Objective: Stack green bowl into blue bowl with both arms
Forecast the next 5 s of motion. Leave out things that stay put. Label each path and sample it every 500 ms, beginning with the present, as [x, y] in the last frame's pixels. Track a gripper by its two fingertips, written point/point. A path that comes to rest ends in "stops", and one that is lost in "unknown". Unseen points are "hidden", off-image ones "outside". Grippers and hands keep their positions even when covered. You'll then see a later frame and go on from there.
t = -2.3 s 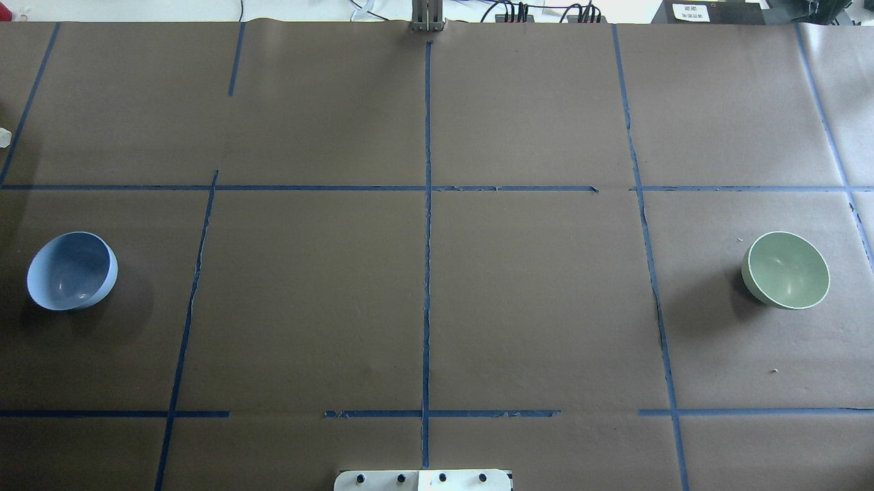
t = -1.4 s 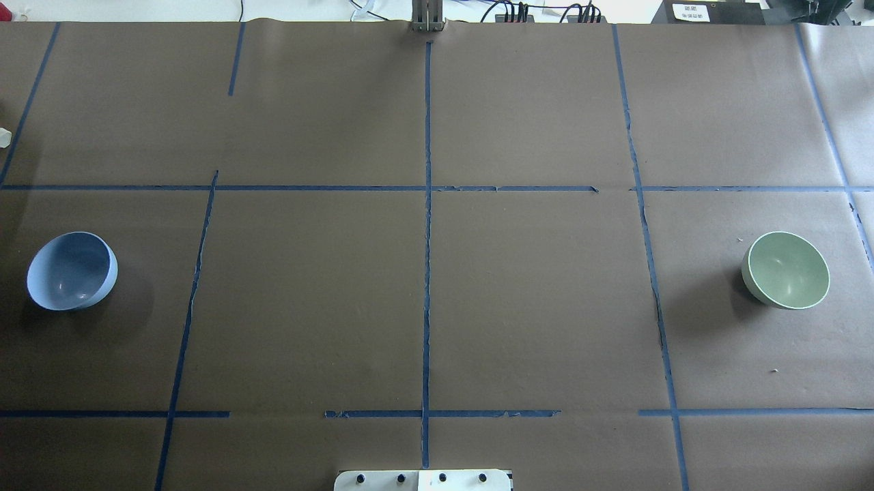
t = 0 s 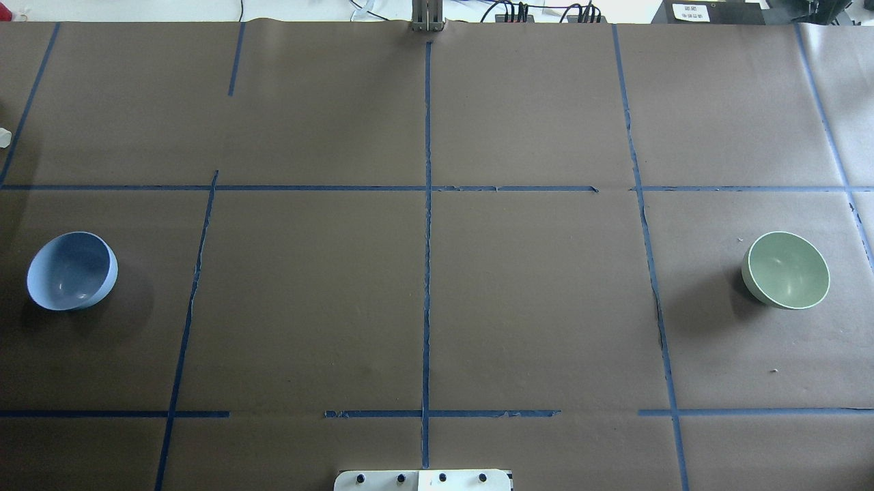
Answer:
blue bowl: [72, 271] [72, 271] [72, 271] [72, 271] [72, 271] [79, 269] [85, 266] [176, 239] [310, 202] [409, 226] [433, 236]
robot's left gripper: outside outside outside outside/[2, 223] outside/[45, 248] [22, 270]/[69, 267] [52, 272]/[55, 272] [94, 242]/[97, 242] [271, 217]/[274, 216] [384, 242]/[386, 241] [398, 254]/[402, 252]

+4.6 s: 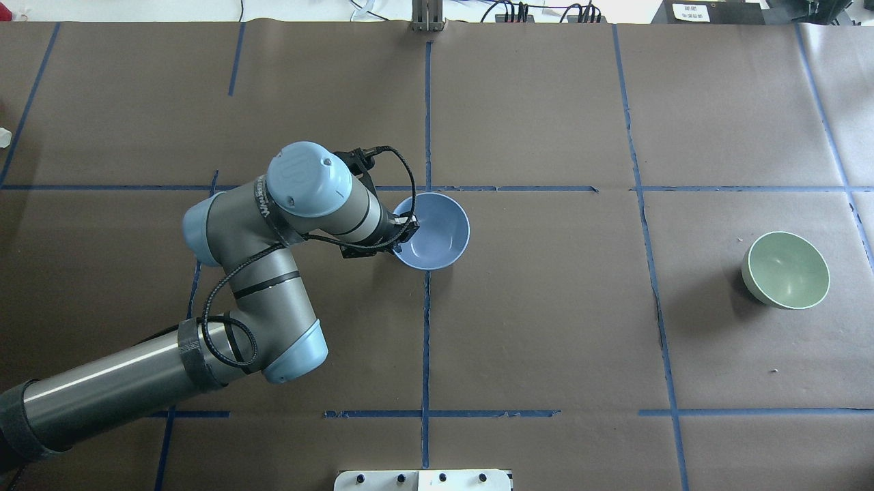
green bowl: [785, 270] [785, 270] [785, 270] [785, 270] [785, 270] [785, 270] [767, 252] [654, 212] [536, 170] [455, 200] [436, 215]
robot's left gripper: [392, 247]/[394, 246] [395, 253]/[401, 250] [331, 233]/[376, 213] [248, 212]/[309, 198] [159, 205]/[225, 205] [137, 201]/[204, 203] [112, 211]/[179, 213] [71, 216]/[139, 217] [1, 195]/[71, 205] outside/[20, 192] outside/[11, 190]
robot's right gripper: outside outside outside [824, 220]/[870, 227] [804, 253]/[849, 258] [801, 262]/[826, 265] [794, 254]/[796, 254] [718, 197]/[720, 197] [576, 177]/[577, 178] [477, 215]/[479, 215] [472, 227]/[474, 227]

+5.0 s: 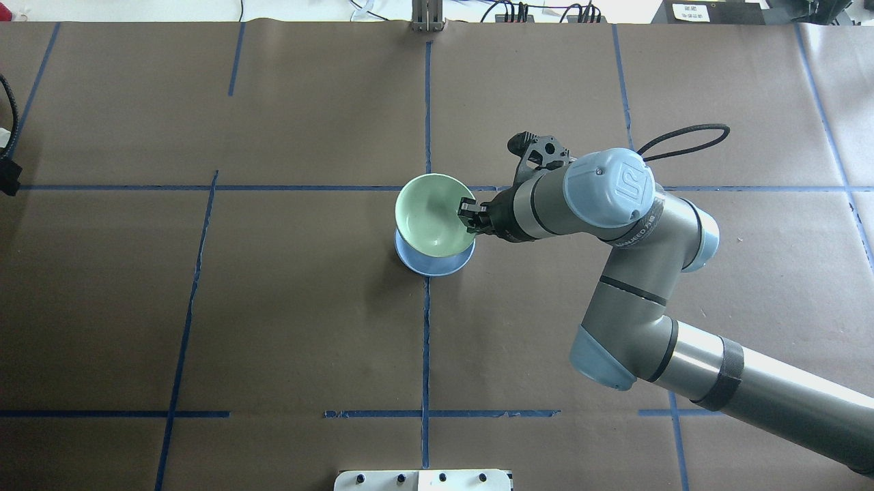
green bowl: [436, 215] [432, 232] stops
robot's left gripper: outside/[11, 190] outside/[9, 189] outside/[7, 191] outside outside outside outside outside outside stops
robot's right gripper: [471, 227]/[473, 227] [467, 226]/[470, 228] [445, 211]/[486, 226] [474, 200]/[524, 214] [586, 179]/[639, 176] [725, 169]/[777, 160] [839, 176]/outside outside outside outside outside

